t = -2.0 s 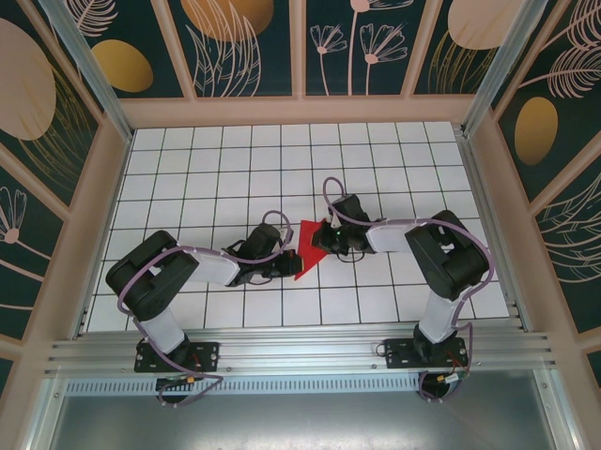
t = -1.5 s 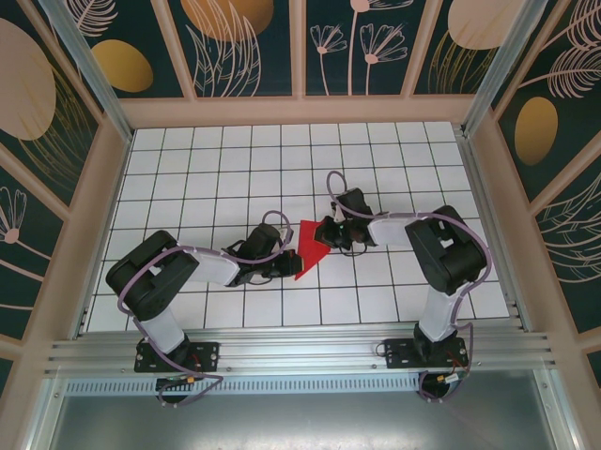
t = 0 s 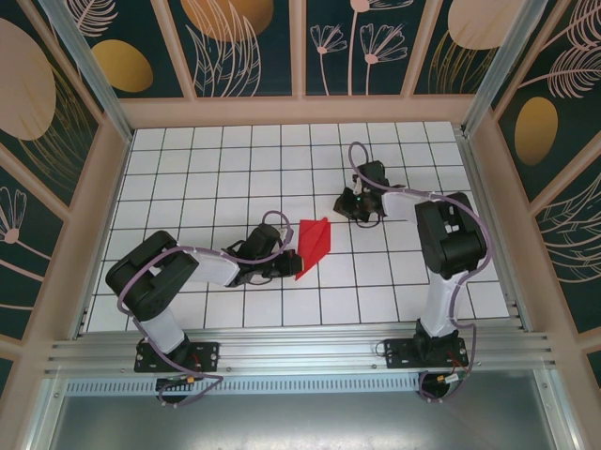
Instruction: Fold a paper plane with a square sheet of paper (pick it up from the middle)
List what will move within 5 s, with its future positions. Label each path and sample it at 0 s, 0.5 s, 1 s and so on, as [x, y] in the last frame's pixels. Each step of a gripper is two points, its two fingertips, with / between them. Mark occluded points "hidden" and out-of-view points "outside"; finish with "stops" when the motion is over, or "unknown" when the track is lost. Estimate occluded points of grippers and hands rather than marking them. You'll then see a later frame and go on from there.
robot's left gripper: [302, 267]/[302, 267] [300, 267]/[301, 267] [296, 268]/[298, 268] [297, 244]/[299, 244] [300, 253]/[300, 253] stops
robot's right gripper: [336, 209]/[338, 210] [312, 231]/[314, 231] [309, 243]/[310, 243] [308, 242]/[310, 243] [308, 242]/[310, 243] [307, 237]/[309, 238] [310, 250]/[311, 251] [310, 245]/[312, 246] [315, 235]/[317, 236] [314, 235]/[316, 236] [321, 224]/[323, 225]

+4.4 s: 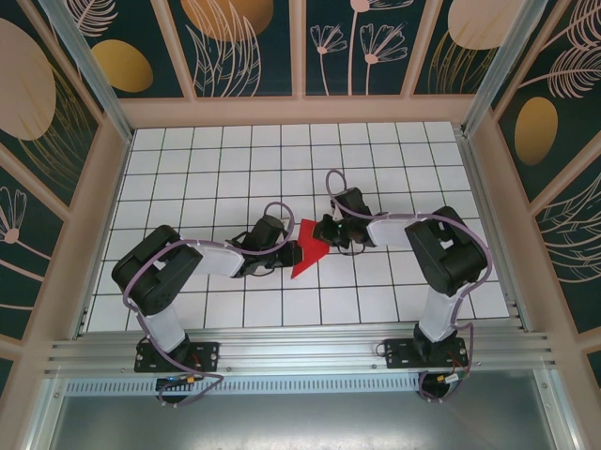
red folded paper: [311, 245] [310, 245] [309, 245] [306, 248] [302, 251] [301, 252] [301, 254] stops
robot's left gripper: [300, 256]/[300, 256] [299, 256]/[299, 256] [298, 256]/[298, 256] [293, 260]/[295, 260] [293, 246]/[297, 245] [292, 256]/[293, 256] [292, 260]/[292, 260] stops
robot's right gripper: [314, 235]/[316, 236] [321, 224]/[322, 225] [327, 219]/[328, 220] [335, 208]/[340, 211] [324, 245]/[335, 250] [316, 249]/[328, 255] [313, 251]/[324, 257] [311, 251]/[322, 257] [309, 248]/[319, 255] [306, 249]/[314, 255] [306, 250]/[310, 253]

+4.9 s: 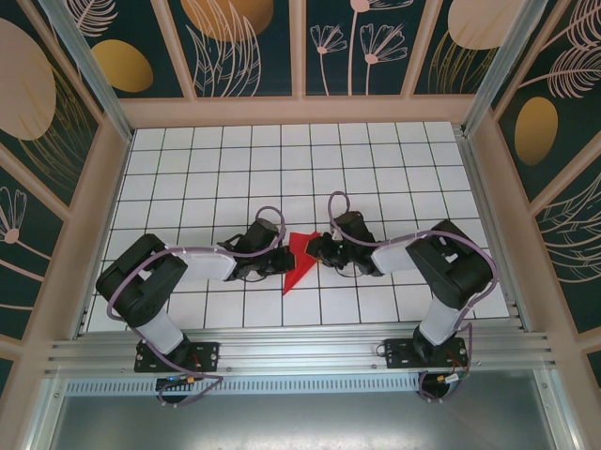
red folded paper: [300, 257] [298, 257] [319, 239] [337, 244] [304, 249] stops
robot's left gripper: [293, 264]/[294, 264] [292, 262]/[296, 262] [271, 239]/[280, 237] [235, 240]/[245, 235] [216, 243]/[226, 237] [229, 247]/[241, 241] [263, 258]/[274, 254] [274, 259]/[284, 254] [274, 259]/[285, 254] [277, 259]/[288, 254] [283, 258]/[296, 253]
robot's right gripper: [306, 250]/[311, 253] [306, 247]/[307, 248] [324, 219]/[325, 219] [336, 230]/[336, 230] [293, 249]/[301, 244] [298, 242]/[308, 240] [316, 251]/[317, 251] [315, 251]/[315, 251] [315, 252]/[316, 252] [322, 249]/[323, 250] [324, 252]/[324, 252]

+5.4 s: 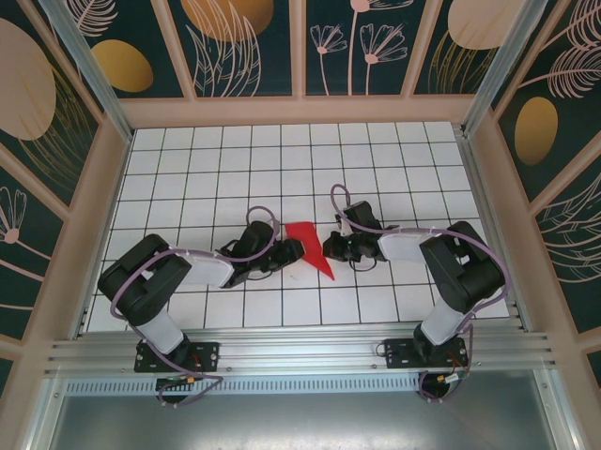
robot's left gripper: [293, 257]/[303, 251] [304, 251]/[305, 251] [305, 249]/[305, 249] [305, 249]/[305, 249] [305, 249]/[306, 249] [305, 249]/[306, 249] [306, 249]/[306, 249] [306, 249]/[306, 249] [304, 249]/[306, 247] [284, 235]/[297, 228] [272, 241]/[284, 235]
robot's right gripper: [324, 252]/[324, 252] [324, 254]/[324, 254] [324, 253]/[331, 251] [332, 244]/[344, 240] [327, 252]/[337, 246] [321, 267]/[330, 259] [318, 270]/[326, 261] [315, 266]/[322, 258] [318, 260]/[318, 260] [312, 263]/[313, 262] [305, 265]/[306, 264]

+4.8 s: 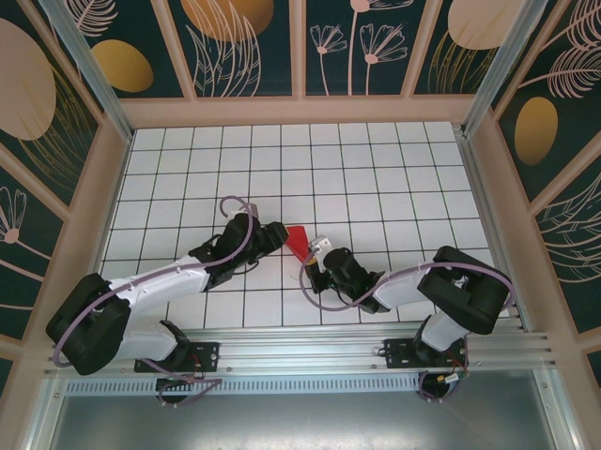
robot's left gripper: [271, 238]/[284, 231] [279, 249]/[292, 242] [284, 250]/[297, 243] [283, 254]/[297, 247] [277, 257]/[296, 246] [282, 258]/[291, 253] [283, 256]/[294, 249] [286, 253]/[291, 250] [288, 252]/[289, 251] [281, 253]/[293, 245] [271, 241]/[284, 232]

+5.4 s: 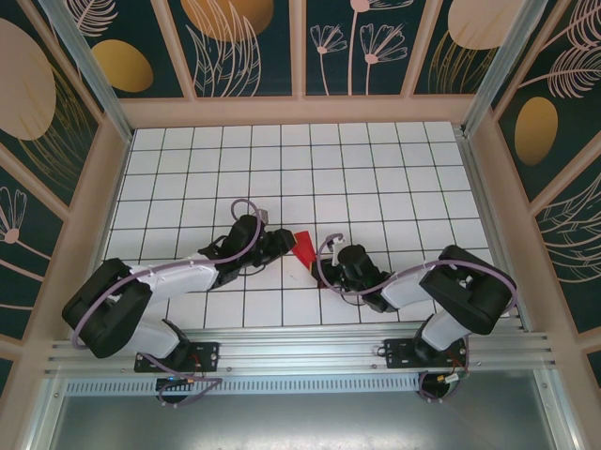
robot's left gripper: [284, 245]/[293, 239] [297, 250]/[305, 245] [305, 249]/[313, 244] [307, 253]/[315, 248] [307, 253]/[315, 249] [307, 253]/[315, 249] [307, 253]/[315, 249] [308, 253]/[316, 249] [309, 253]/[317, 250] [310, 253]/[318, 249] [318, 254]/[327, 250]
robot's right gripper: [312, 264]/[312, 264] [313, 265]/[313, 265] [313, 265]/[313, 265] [312, 264]/[314, 265] [316, 268]/[320, 268] [319, 270]/[320, 270] [320, 272]/[320, 272] [323, 274]/[325, 274] [324, 277]/[325, 277] stops

